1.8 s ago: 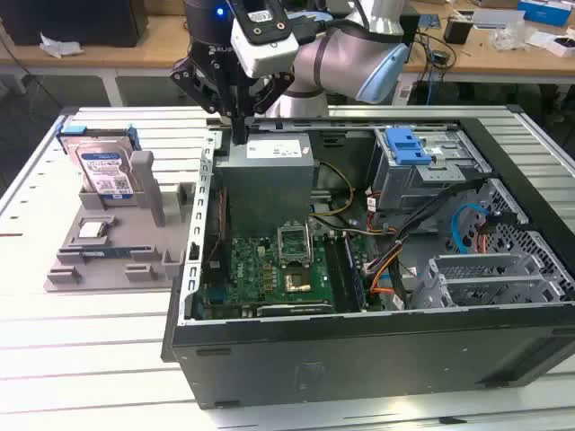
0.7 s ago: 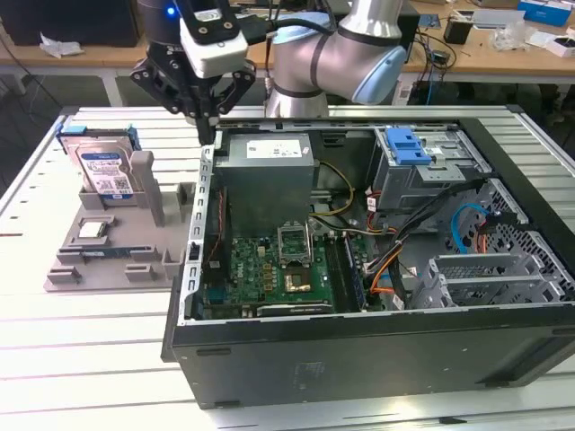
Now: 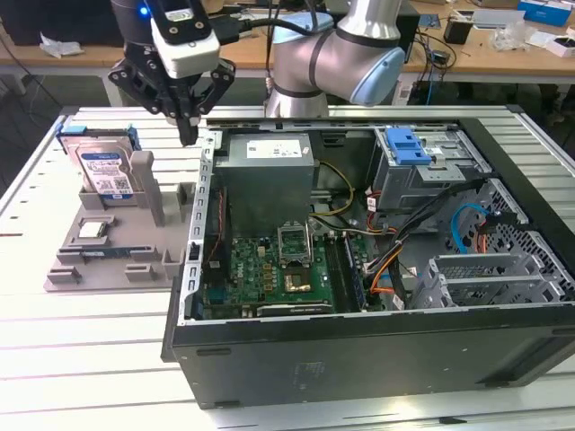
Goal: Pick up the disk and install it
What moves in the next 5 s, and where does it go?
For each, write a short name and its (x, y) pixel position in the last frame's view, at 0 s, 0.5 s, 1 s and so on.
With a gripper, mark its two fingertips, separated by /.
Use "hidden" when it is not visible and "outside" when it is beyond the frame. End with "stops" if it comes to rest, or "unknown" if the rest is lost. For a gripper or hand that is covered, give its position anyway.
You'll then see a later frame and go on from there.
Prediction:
black robot gripper: (185, 145)/(192, 144) (173, 145)/(180, 144) (161, 145)/(169, 144) (151, 145)/(159, 144) (141, 145)/(149, 144) (131, 145)/(139, 144) (121, 145)/(129, 144) (110, 145)/(118, 144) (103, 145)/(111, 144) (97, 145)/(105, 143) (91, 145)/(99, 143)

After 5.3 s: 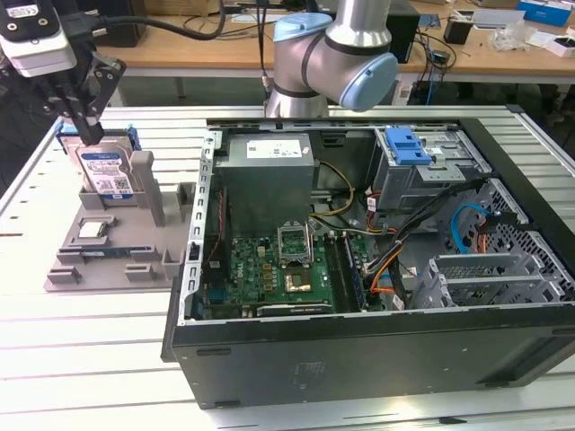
black robot gripper: (88, 144)/(96, 143) (82, 144)/(90, 142) (77, 141)/(85, 140) (73, 137)/(81, 136) (68, 133)/(76, 131) (63, 128)/(71, 127) (59, 124)/(66, 122) (54, 119)/(61, 118) (50, 116)/(57, 114) (47, 112)/(54, 110) (45, 110)/(52, 108)

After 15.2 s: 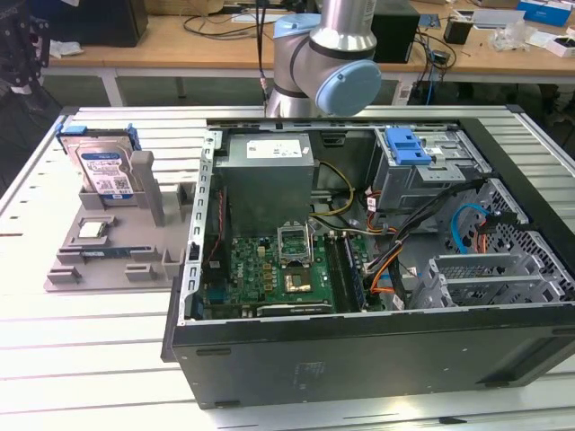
black robot gripper: (38, 110)/(46, 105) (34, 112)/(47, 104) (31, 114)/(49, 102) (29, 115)/(50, 101) (31, 115)/(53, 100) (39, 114)/(59, 99) (49, 115)/(68, 100) (58, 118)/(75, 103) (63, 123)/(79, 108) (68, 128)/(83, 112) (73, 133)/(87, 117)

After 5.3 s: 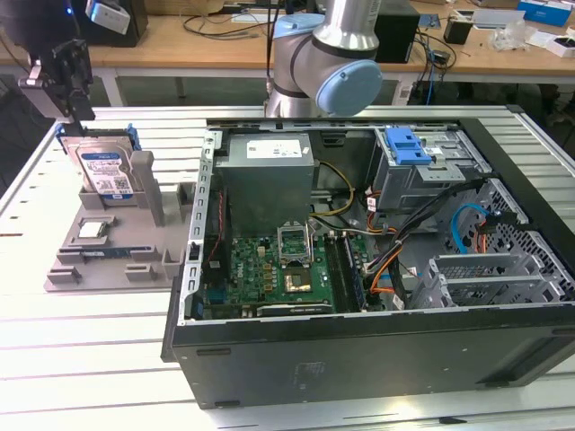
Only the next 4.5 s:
black robot gripper: (75, 136)/(89, 119) (78, 141)/(91, 124) (80, 146)/(92, 129) (82, 151)/(94, 134) (84, 156)/(95, 139) (86, 159)/(97, 142) (87, 162)/(98, 145) (88, 163)/(99, 146) (90, 162)/(97, 150) (91, 162)/(95, 153)

